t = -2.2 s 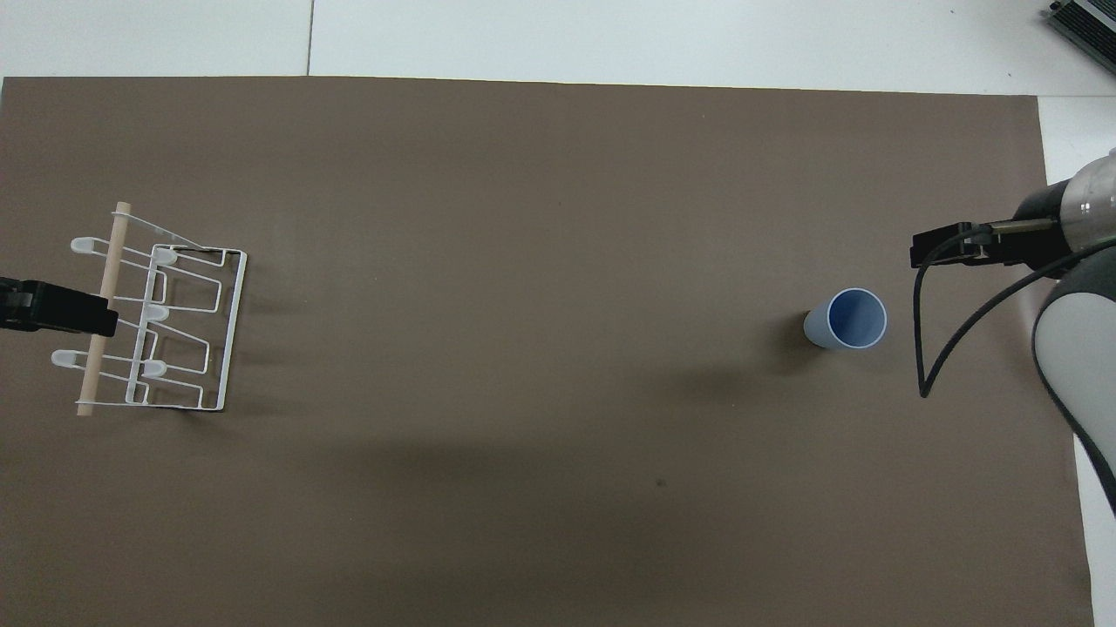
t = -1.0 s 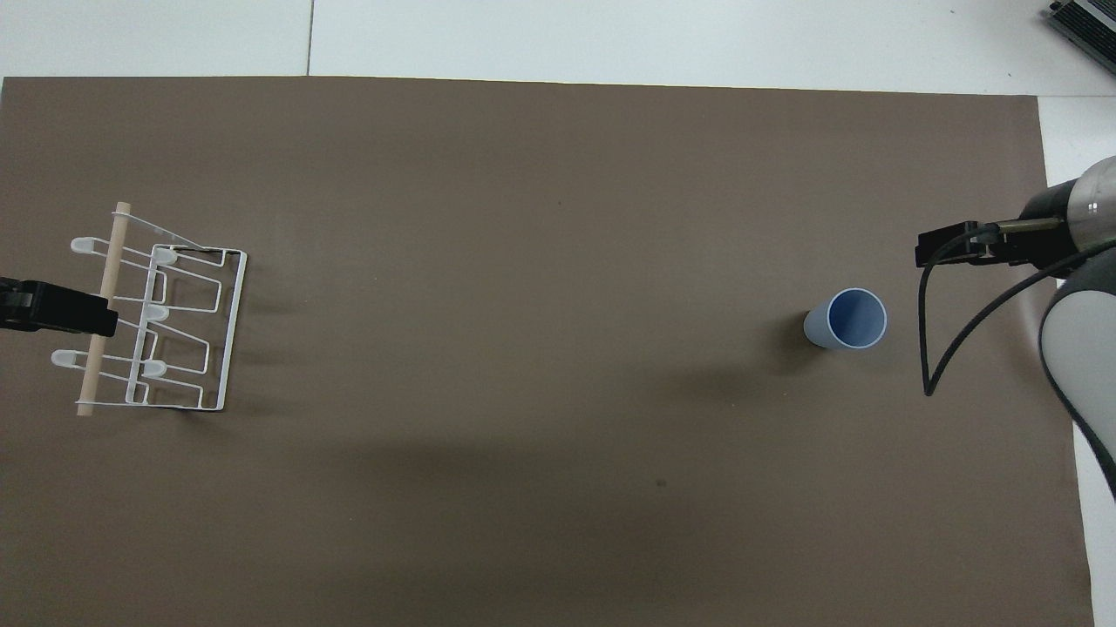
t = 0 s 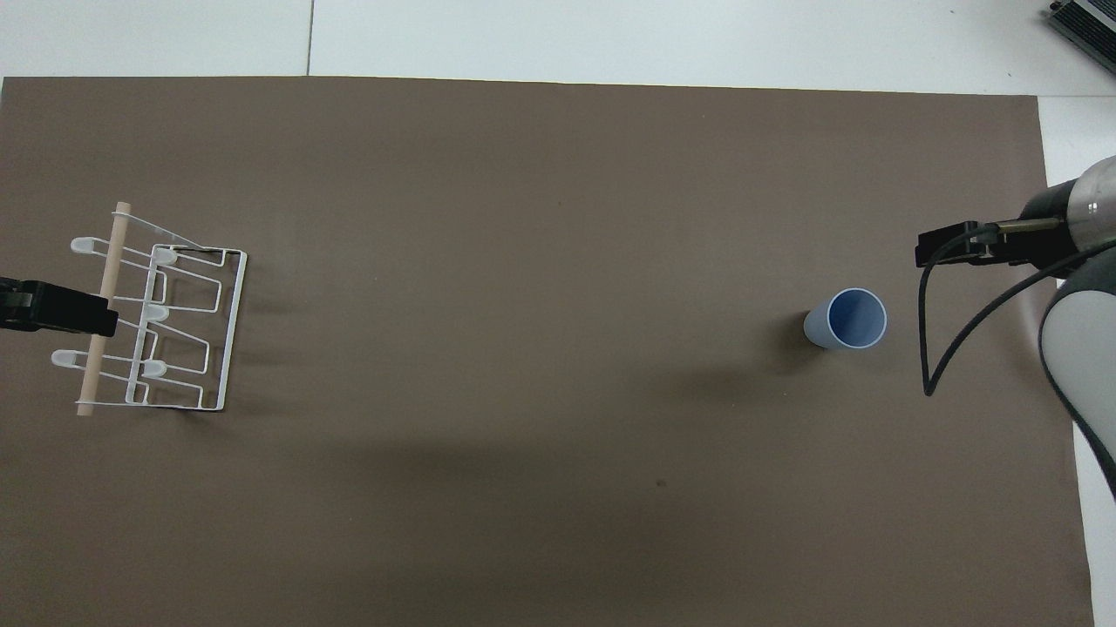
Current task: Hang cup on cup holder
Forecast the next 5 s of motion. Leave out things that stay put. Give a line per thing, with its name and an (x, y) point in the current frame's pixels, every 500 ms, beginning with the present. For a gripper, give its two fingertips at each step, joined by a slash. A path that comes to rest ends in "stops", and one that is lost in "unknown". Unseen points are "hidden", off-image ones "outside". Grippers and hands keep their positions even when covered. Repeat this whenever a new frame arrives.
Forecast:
robot's right gripper: (1010, 255)/(923, 257) (1015, 255)/(928, 256) (1007, 257)/(921, 258) (981, 270)/(900, 272) (965, 292)/(889, 293) (938, 305)/(867, 306) (919, 304)/(851, 306) (911, 300)/(845, 306) (905, 307)/(840, 312) (905, 309)/(841, 314) (893, 310)/(847, 314)

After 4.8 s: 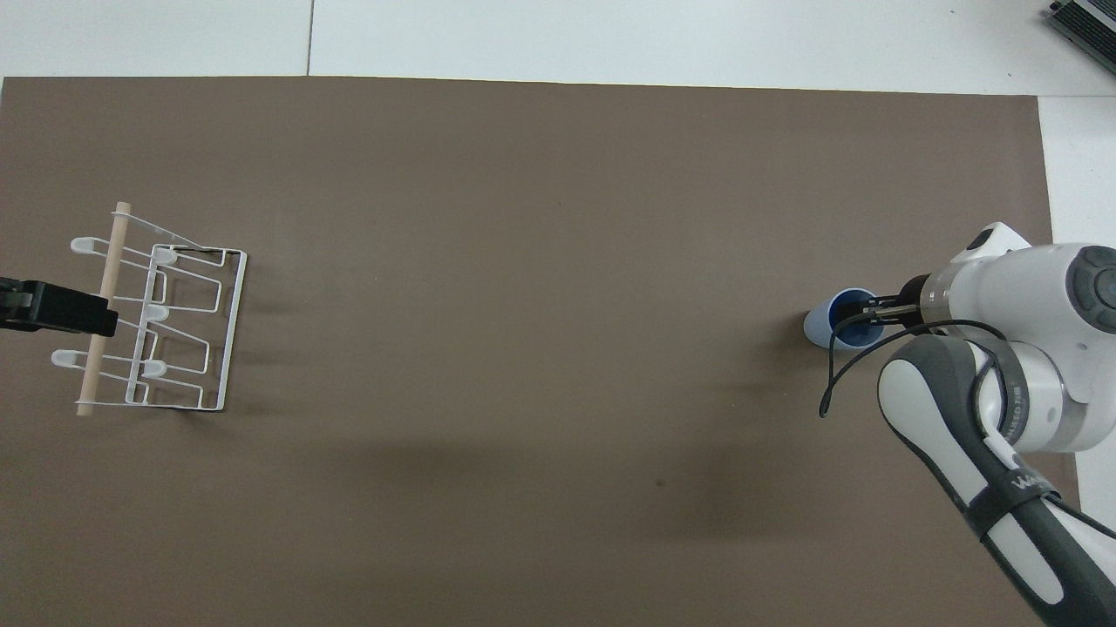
blue plastic cup: (846, 320) (844, 317) (844, 313) (850, 310) (868, 294) (895, 272) (918, 262) (931, 265) (919, 269) (872, 271) (781, 268)
robot's right gripper: (903, 309)/(842, 314) (875, 312)/(864, 313) (872, 312)/(869, 312) (874, 311)/(871, 311) (894, 294)/(891, 294) (927, 269)/(923, 269) (956, 258)/(952, 258) (975, 257)/(970, 257) (974, 265)/(970, 266) (909, 266)/(905, 266) (810, 275)/(806, 275)

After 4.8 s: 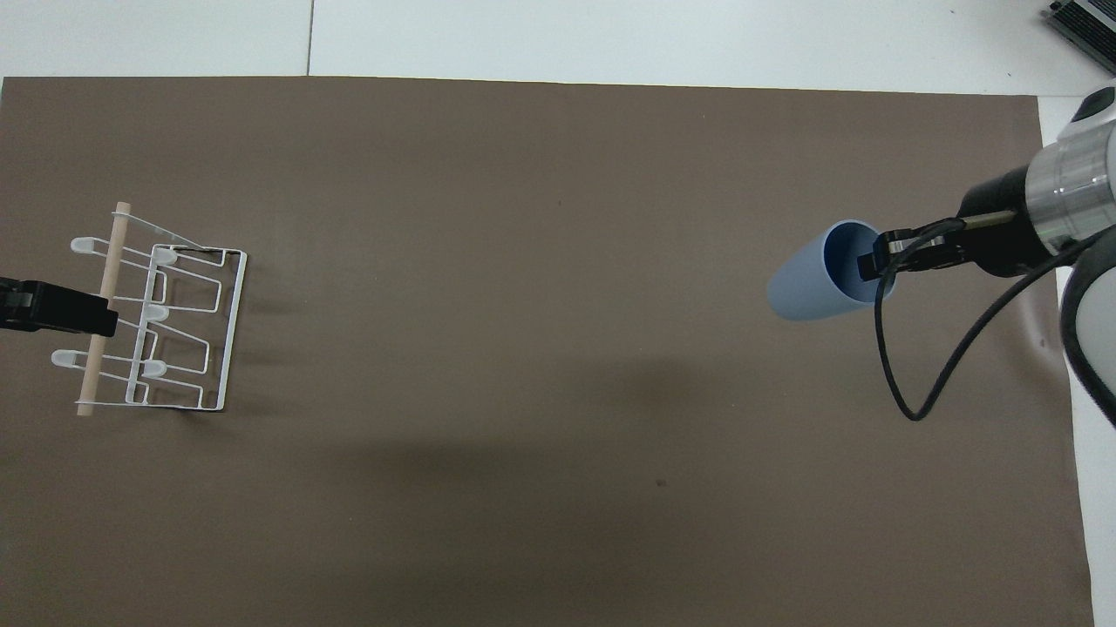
blue plastic cup: (832, 272) (720, 263) (633, 210) (561, 150) (510, 153) (440, 173) (414, 183) (415, 187) (418, 187) (422, 184) (428, 181)
robot's left gripper: (103, 321)/outside (103, 321)/outside (103, 321)/outside (100, 331)/outside (88, 347)/outside (118, 326)/(40, 272) (164, 282)/(120, 183) (266, 263)/(236, 162) (328, 219)/(310, 120) (374, 214)/(360, 107) (404, 218)/(393, 110)
robot's right gripper: (869, 267)/(865, 268) (761, 270)/(757, 269) (673, 233)/(670, 230) (597, 195)/(596, 190) (546, 204)/(545, 199) (450, 228)/(449, 222) (444, 231)/(443, 226) (445, 238)/(444, 232) (447, 237)/(446, 231) (451, 234)/(450, 228) (460, 229)/(459, 223)

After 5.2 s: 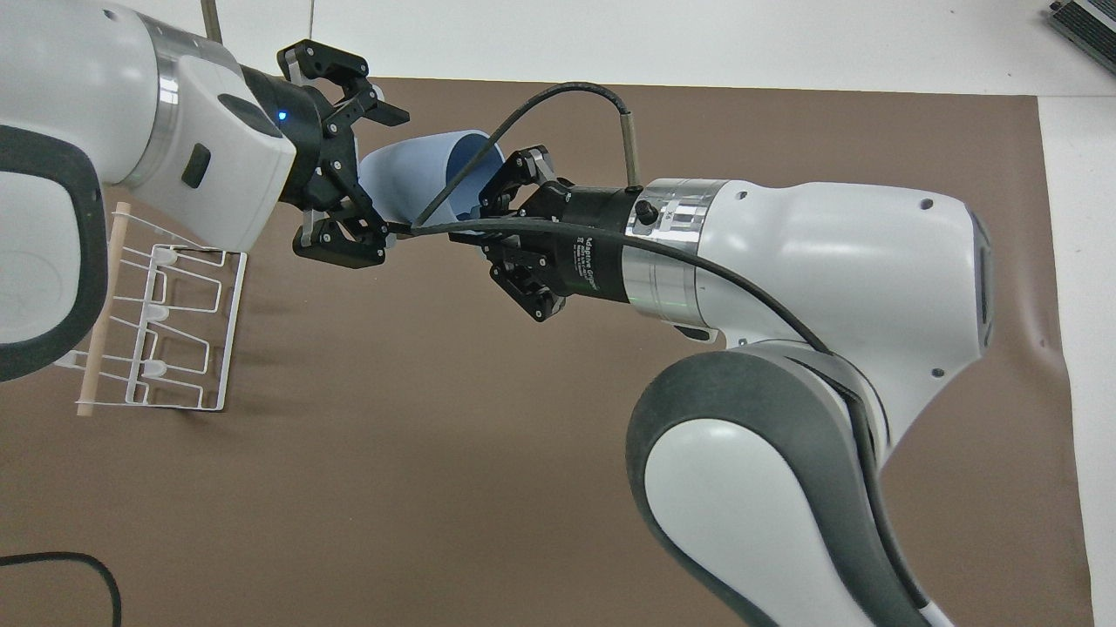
blue plastic cup: (431, 179) (434, 176) (433, 175) (424, 171) (421, 169) (372, 161) (290, 196) (209, 214) (174, 223) hidden hidden
robot's left gripper: (407, 224)/(397, 120) (412, 220)/(404, 142) (411, 220)/(404, 143) (403, 216)/(395, 139) (400, 215)/(391, 138) (349, 204)/(338, 129) (256, 223)/(245, 152) (164, 242)/(156, 173) (120, 244)/(120, 179) (71, 234)/(80, 170) (55, 245)/(68, 183)
robot's right gripper: (458, 230)/(457, 225) (460, 226)/(460, 220) (460, 226)/(459, 221) (458, 261)/(446, 201) (467, 279)/(450, 183) (477, 277)/(448, 187) (586, 266)/(517, 230) (709, 213)/(627, 242) (880, 216)/(791, 242) (956, 242)/(871, 259) (942, 285)/(860, 297)

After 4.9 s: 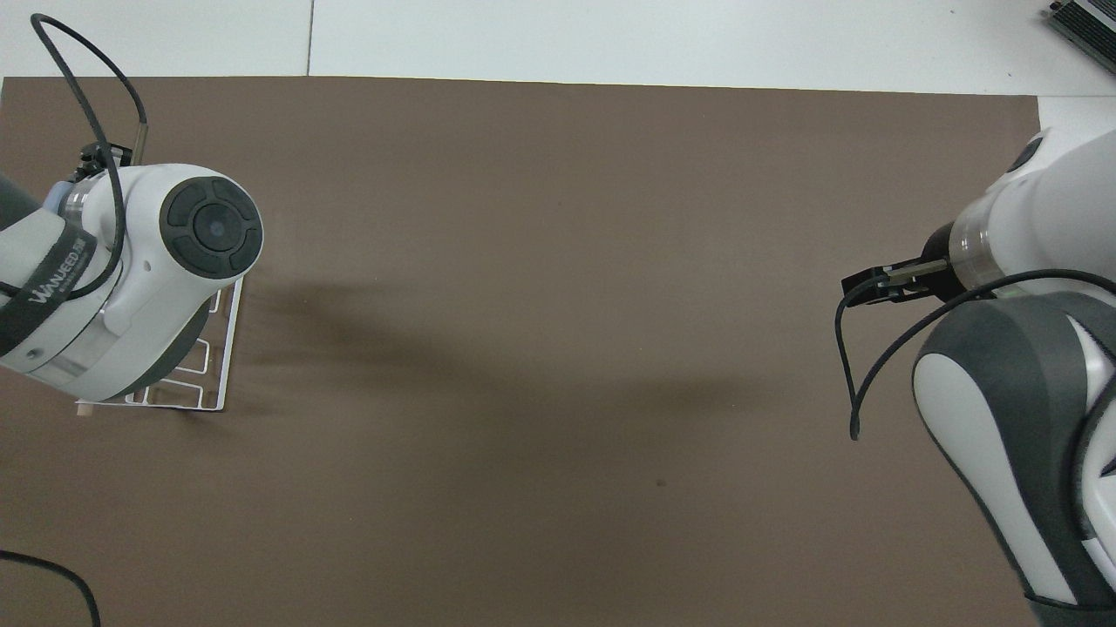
robot's left gripper: (57, 244)/(70, 181) (57, 247)/(72, 188) (59, 252)/(77, 182) (55, 248)/(74, 170) (59, 244)/(62, 155) (117, 292)/(71, 205) (143, 311)/(64, 253) (98, 316)/outside (93, 316)/outside (101, 325)/outside (102, 315)/outside

